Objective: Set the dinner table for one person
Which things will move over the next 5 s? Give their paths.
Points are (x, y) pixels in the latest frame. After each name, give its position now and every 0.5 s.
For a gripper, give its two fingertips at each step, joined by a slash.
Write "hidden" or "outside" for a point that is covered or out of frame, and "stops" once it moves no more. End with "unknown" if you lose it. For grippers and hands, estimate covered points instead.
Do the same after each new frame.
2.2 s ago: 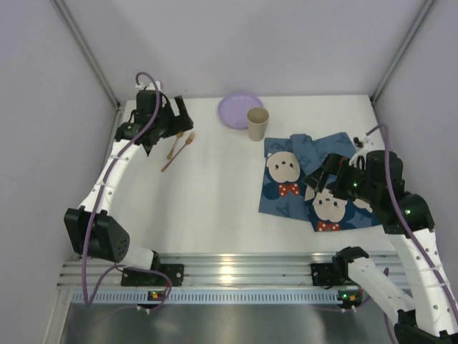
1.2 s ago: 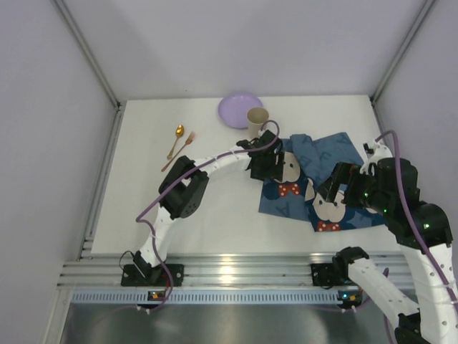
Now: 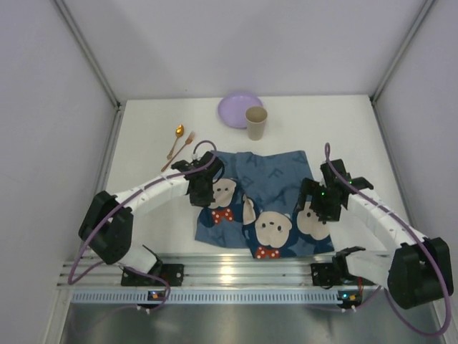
blue cartoon placemat: (262, 204) (254, 203) (251, 199) (252, 194) (253, 199) stops
gold spoon: (175, 141) (175, 141) (175, 141) (175, 141) (175, 141) hidden (175, 141) (171, 142) (175, 131) (231, 131) (290, 188)
copper fork: (178, 151) (178, 151) (178, 151) (178, 151) (178, 151) (178, 151) (178, 151) (181, 152) (189, 154) hidden (189, 154)
robot's left gripper: (206, 206)/(206, 206) (196, 203)/(196, 203) (189, 203)/(189, 203) (175, 203)/(175, 203) (165, 195)/(183, 192) (156, 156)/(171, 152) (168, 144)/(180, 141) (174, 141)/(174, 141) (162, 132)/(162, 132) (230, 119)/(230, 119) (302, 193)/(302, 193)
robot's right gripper: (295, 211)/(319, 219) (300, 214)/(312, 218) (306, 211)/(306, 211) (322, 207)/(322, 207) (315, 208)/(328, 212) (312, 211)/(324, 216) (315, 207)/(328, 212) (316, 209)/(328, 213) (315, 207)/(327, 211) (318, 183)/(332, 189) (335, 183)/(352, 191)

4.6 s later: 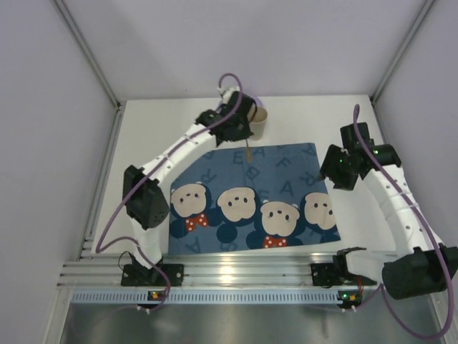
gold spoon: (247, 141) (296, 196) (303, 204) stops
copper fork: hidden (189, 154) hidden hidden (189, 154) hidden hidden (189, 154) (189, 154) (189, 154) (171, 155)
beige cup: (256, 123) (256, 123) (256, 123) (256, 123) (259, 120) (277, 127) (299, 152) (297, 160) stops
robot's left gripper: (246, 134)/(246, 134) (302, 196)/(303, 196) (284, 179)/(305, 176) (184, 171)/(205, 165) (179, 178)/(200, 173) (180, 167)/(203, 164) (176, 150)/(197, 146) (182, 142)/(201, 141) (181, 137)/(198, 136) (189, 137)/(194, 137) (171, 136)/(175, 136)
robot's right gripper: (320, 179)/(335, 186) (336, 186)/(353, 194) (316, 166)/(337, 174) (259, 106)/(277, 112) (265, 125)/(265, 125) (303, 109)/(304, 110) (309, 161)/(309, 161) (301, 157)/(313, 159) (305, 157)/(318, 159) (307, 160)/(320, 162) (308, 161)/(321, 162)

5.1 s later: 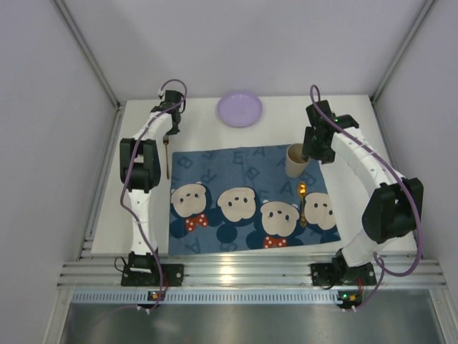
copper fork: (167, 155) (160, 146) (188, 201) (188, 220) stops
purple plate: (240, 109) (240, 109) (240, 109) (240, 109) (240, 109) (239, 110) (250, 101) (243, 93) (240, 153) (241, 197) (240, 204)
robot's left gripper: (164, 134)/(168, 134) (155, 120)/(159, 119) (186, 177)/(191, 176) (183, 194)/(199, 191) (182, 189)/(197, 186) (181, 187)/(196, 184) (182, 183)/(198, 180) (183, 173)/(200, 171) (155, 187)/(172, 182) stops
robot's right gripper: (308, 160)/(321, 162) (303, 135)/(323, 137) (272, 99)/(291, 103) (251, 112)/(267, 118) (249, 116)/(264, 121) (257, 119)/(259, 120) (264, 116)/(264, 116) (269, 88)/(269, 88) (269, 163)/(270, 163) (269, 198)/(269, 198) (257, 202)/(279, 200)

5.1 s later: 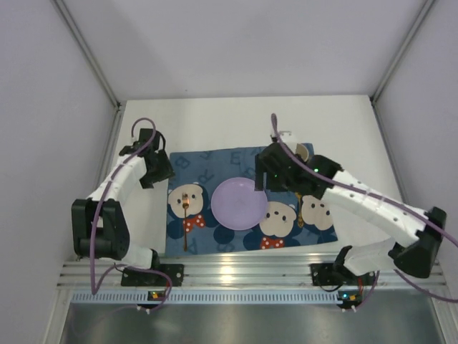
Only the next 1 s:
robot's left gripper: (154, 186)/(170, 179) (189, 186)/(213, 183) (183, 192)/(209, 189)
robot's right gripper: (258, 182)/(281, 181) (306, 204)/(331, 206) (319, 225)/(339, 231)

